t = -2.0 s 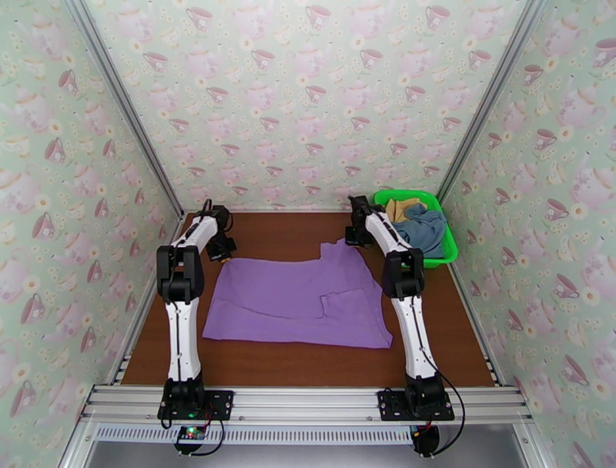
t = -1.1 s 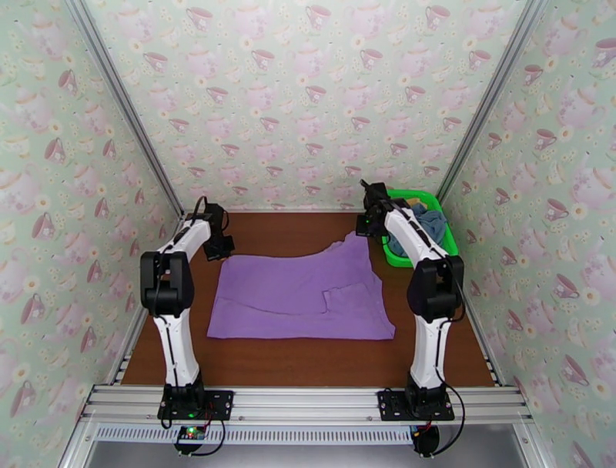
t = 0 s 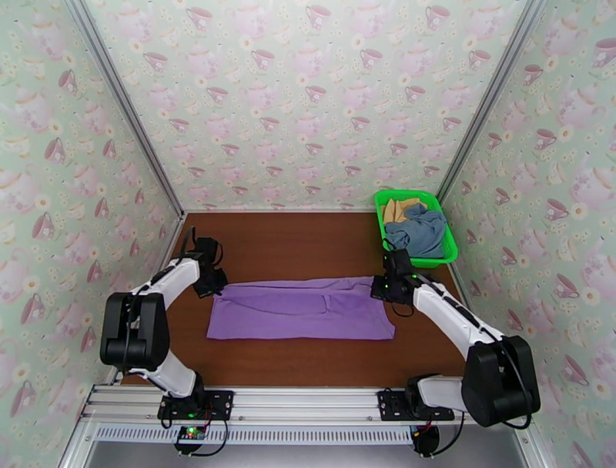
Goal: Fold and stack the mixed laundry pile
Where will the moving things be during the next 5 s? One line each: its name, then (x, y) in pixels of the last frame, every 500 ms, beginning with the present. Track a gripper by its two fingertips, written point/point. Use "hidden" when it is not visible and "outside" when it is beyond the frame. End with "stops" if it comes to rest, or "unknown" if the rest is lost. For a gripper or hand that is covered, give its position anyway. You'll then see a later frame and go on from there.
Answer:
purple shirt: (301, 309) (301, 309) (301, 309) (301, 309) (301, 309) (301, 309) (301, 309) (301, 309) (301, 309) (299, 306) (299, 280)
left gripper: (216, 295)/(218, 293) (211, 295)/(217, 293) (207, 291)/(215, 287) (203, 287)/(213, 282) (199, 286)/(210, 281) (199, 288)/(210, 283) (201, 287)/(212, 283) (204, 287)/(214, 282) (204, 287)/(214, 282) (202, 288)/(213, 283) (211, 302)/(222, 297)
right gripper: (374, 296)/(377, 298) (370, 293)/(374, 299) (355, 288)/(358, 291) (342, 285)/(345, 286) (342, 308)/(345, 309) (347, 321)/(350, 323) (345, 326)/(350, 329) (342, 330)/(349, 334) (352, 303)/(358, 306) (350, 291)/(353, 292) (340, 242)/(343, 243)

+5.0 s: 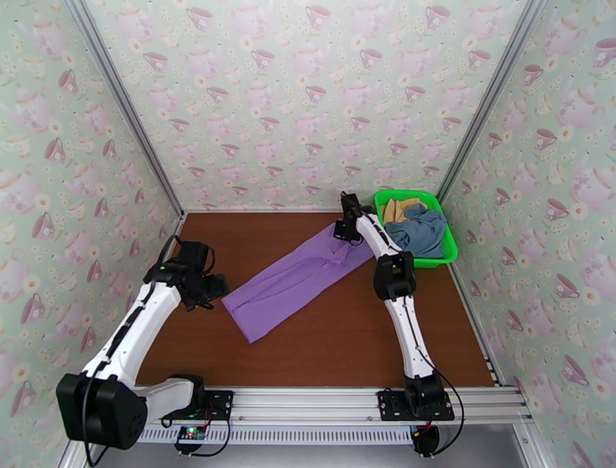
purple shirt: (299, 278) (302, 276) (304, 274) (304, 275) (303, 275) (302, 279) (317, 269) (321, 266) (321, 266) (321, 266) (323, 272)
left gripper: (212, 303)/(222, 298) (216, 306)/(229, 299) (221, 307)/(235, 300) (226, 302)/(238, 297) (233, 302)/(237, 300) (235, 303)/(238, 301) (262, 267)/(265, 265) (291, 252)/(295, 249) (287, 253)/(297, 248) (279, 270)/(284, 268) (279, 269)/(281, 267)
right gripper: (340, 239)/(343, 240) (321, 261)/(326, 263) (297, 289)/(305, 293) (252, 339)/(260, 344) (247, 336)/(253, 341) (245, 344)/(249, 346) (285, 309)/(288, 310) (317, 285)/(321, 286) (320, 283)/(325, 286) (323, 285)/(327, 287) (313, 294)/(316, 295)

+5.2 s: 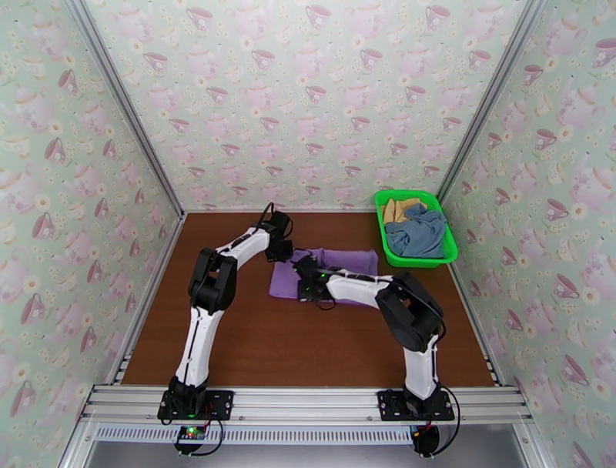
purple shirt: (323, 276) (320, 293) (320, 293) (315, 292) (310, 290) (309, 290) (309, 290) (309, 290) (309, 290) (309, 289) (308, 283)
left gripper: (280, 263)/(283, 261) (268, 244)/(275, 241) (268, 288)/(271, 286) (272, 281)/(275, 280) (278, 262)/(281, 261) (287, 284)/(290, 285) (291, 312)/(295, 316) (284, 330)/(287, 337) (281, 342)/(285, 350) (285, 340)/(287, 345) (285, 335)/(286, 337)
right gripper: (305, 299)/(308, 300) (299, 276)/(306, 278) (315, 266)/(320, 267) (319, 269)/(323, 271) (320, 276)/(323, 278) (337, 273)/(341, 273) (349, 276)/(355, 280) (339, 304)/(345, 330) (337, 315)/(342, 340) (338, 326)/(341, 335) (339, 322)/(340, 325)

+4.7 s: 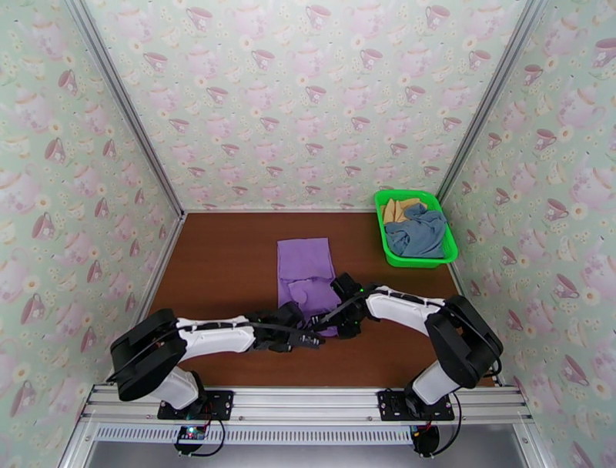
purple shirt: (309, 289) (307, 278) (307, 263) (308, 256) (306, 252) (305, 250) (305, 250) (306, 248) (308, 239) (305, 233) (302, 229)
left gripper: (287, 338)/(288, 341) (284, 332)/(285, 335) (282, 283)/(283, 286) (284, 248)/(285, 251) (281, 245)/(282, 247) (278, 238)/(284, 242) (276, 251)/(282, 251) (276, 260)/(281, 258) (283, 252)/(287, 250) (280, 238)/(284, 235) (273, 221)/(278, 219)
right gripper: (339, 330)/(340, 333) (340, 317)/(341, 320) (337, 271)/(338, 273) (324, 240)/(326, 243) (319, 238)/(321, 241) (317, 230)/(321, 238) (320, 239)/(325, 246) (322, 246)/(328, 253) (322, 245)/(329, 253) (328, 231)/(335, 239) (337, 215)/(342, 222)

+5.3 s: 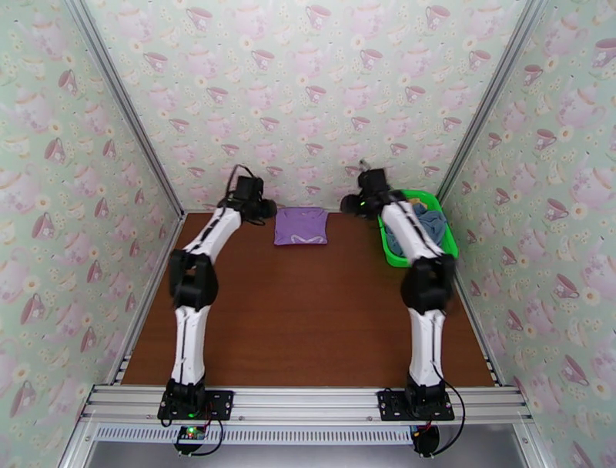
blue tank top: (417, 233) (417, 233) (417, 233) (417, 234) (417, 229) (391, 231) (337, 267) (314, 305) (319, 310) stops
left gripper: (269, 212)/(275, 209) (266, 216)/(268, 210) (270, 236)/(269, 227) (272, 242)/(271, 233) (269, 256)/(269, 246) (259, 263)/(258, 252) (241, 265)/(239, 254) (239, 285)/(238, 273) (260, 313)/(261, 302) (270, 322)/(273, 310) (279, 324)/(282, 314)
right gripper: (342, 205)/(346, 212) (389, 210)/(397, 220) (403, 222)/(414, 234) (409, 228)/(416, 234) (417, 215)/(420, 218) (399, 202)/(401, 205) (349, 236)/(350, 242) (320, 283)/(323, 289) (305, 293)/(314, 297) (307, 295)/(313, 298) (318, 292)/(320, 294)

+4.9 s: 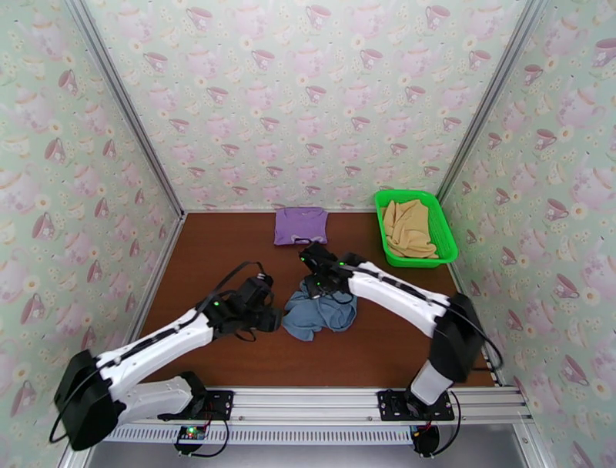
blue tank top: (321, 309) (323, 307) (308, 277) (290, 242) (295, 279) (299, 311) (300, 317) (300, 315) (301, 287) (303, 277) (303, 277)
left gripper: (276, 325)/(280, 313) (289, 324)/(292, 318) (263, 272)/(265, 269) (235, 227)/(237, 224) (239, 281)/(242, 275) (248, 304)/(251, 292) (239, 304)/(244, 296) (239, 285)/(243, 282) (241, 259)/(246, 254) (242, 267)/(251, 260) (238, 305)/(247, 299)
right gripper: (311, 295)/(314, 297) (345, 282)/(347, 285) (362, 243)/(363, 247) (360, 210)/(361, 214) (361, 255)/(362, 260) (355, 276)/(358, 286) (343, 266)/(348, 272) (347, 261)/(350, 263) (356, 246)/(361, 249) (348, 258)/(355, 263) (334, 298)/(342, 302)

